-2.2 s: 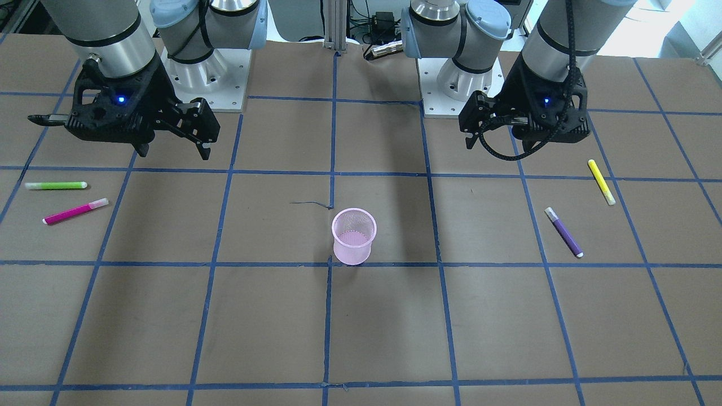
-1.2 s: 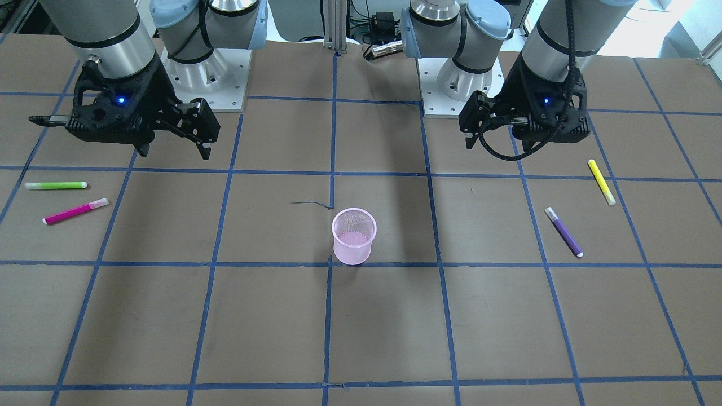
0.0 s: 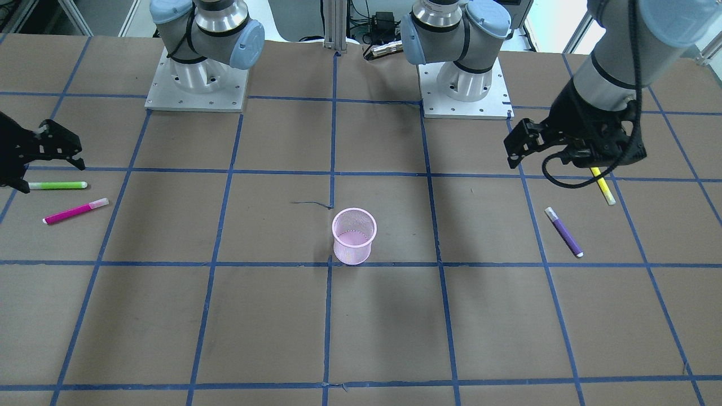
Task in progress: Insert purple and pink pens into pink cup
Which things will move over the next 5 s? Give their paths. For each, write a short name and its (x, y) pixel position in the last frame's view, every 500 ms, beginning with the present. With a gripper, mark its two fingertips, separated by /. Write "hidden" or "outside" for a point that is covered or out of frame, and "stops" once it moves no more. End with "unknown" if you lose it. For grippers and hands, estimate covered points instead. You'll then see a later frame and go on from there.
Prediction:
pink pen: (76, 211) (76, 211) (76, 211) (76, 211) (76, 211) (76, 211) (76, 211) (76, 210) (76, 210) (113, 212) (158, 215)
purple pen: (564, 232) (564, 232) (564, 232) (564, 232) (564, 232) (564, 232) (570, 236) (576, 240) (583, 244) stops
robot's left gripper: (557, 161)/(509, 164) (596, 201)/(556, 210) (605, 225)/(572, 238) (602, 236)/(573, 250) (594, 242)/(566, 256) (585, 246)/(562, 258) (581, 249)/(564, 258) (575, 254)/(569, 256) (601, 266)/(595, 269) (609, 269)/(603, 272) (609, 269)/(603, 272)
robot's right gripper: (83, 166)/(31, 186) (44, 169)/(5, 205) (30, 189)/(16, 231) (31, 214)/(38, 248) (43, 217)/(53, 246) (41, 213)/(50, 242) (46, 209)/(55, 237) (53, 209)/(59, 231) (53, 217)/(55, 223) (43, 219)/(43, 225) (77, 226)/(76, 233)

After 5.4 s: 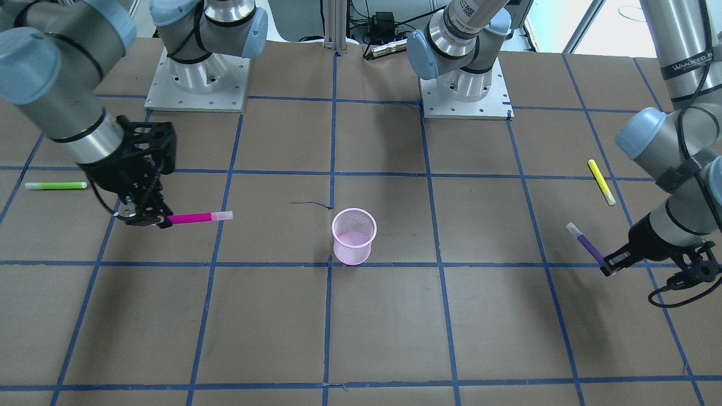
pink pen: (197, 218) (278, 208) (329, 204) (334, 211) (341, 221) (348, 230) stops
purple pen: (588, 247) (588, 247) (588, 247) (588, 247) (588, 248) (588, 248) (564, 252) (522, 260) (462, 258) (419, 251) (396, 243)
robot's left gripper: (609, 269)/(603, 272) (609, 270)/(603, 273) (608, 270)/(601, 273) (607, 270)/(601, 273) (606, 270)/(600, 273) (607, 271)/(601, 273) (600, 276)/(593, 279) (534, 286)/(527, 288) (460, 283)/(451, 285) (402, 269)/(393, 270) (383, 259)/(375, 261)
robot's right gripper: (169, 218)/(168, 225) (274, 200)/(274, 207) (320, 196)/(320, 202) (309, 201)/(309, 207) (314, 213)/(315, 219) (324, 219)/(325, 230) (317, 202)/(320, 232) (261, 179)/(245, 217) (214, 151)/(170, 185) (216, 141)/(157, 157) (216, 140)/(157, 139)

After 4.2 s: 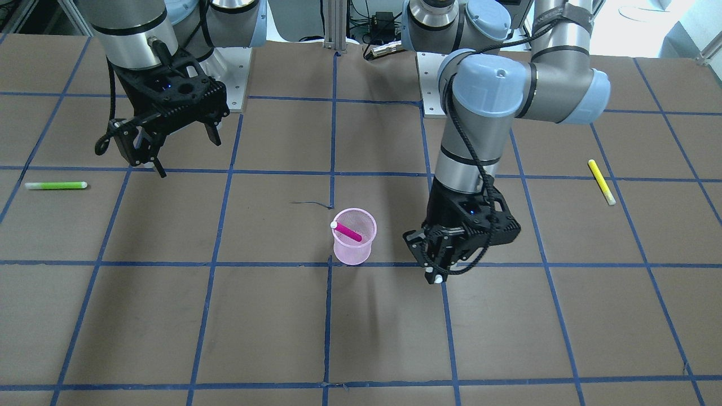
purple pen: (432, 255) (409, 247) (386, 240) (368, 235) (366, 235) (363, 236) (360, 235) stops
robot's left gripper: (430, 276)/(421, 277) (389, 264)/(380, 266) (381, 256)/(372, 258) (379, 252)/(370, 254) (378, 248)/(370, 251) (381, 246)/(362, 251) (393, 236)/(348, 245) (435, 225)/(387, 236) (497, 186)/(445, 190) (522, 155)/(470, 153) (517, 144)/(467, 142)
robot's right gripper: (215, 143)/(162, 170) (217, 141)/(156, 150) (215, 141)/(158, 136) stops

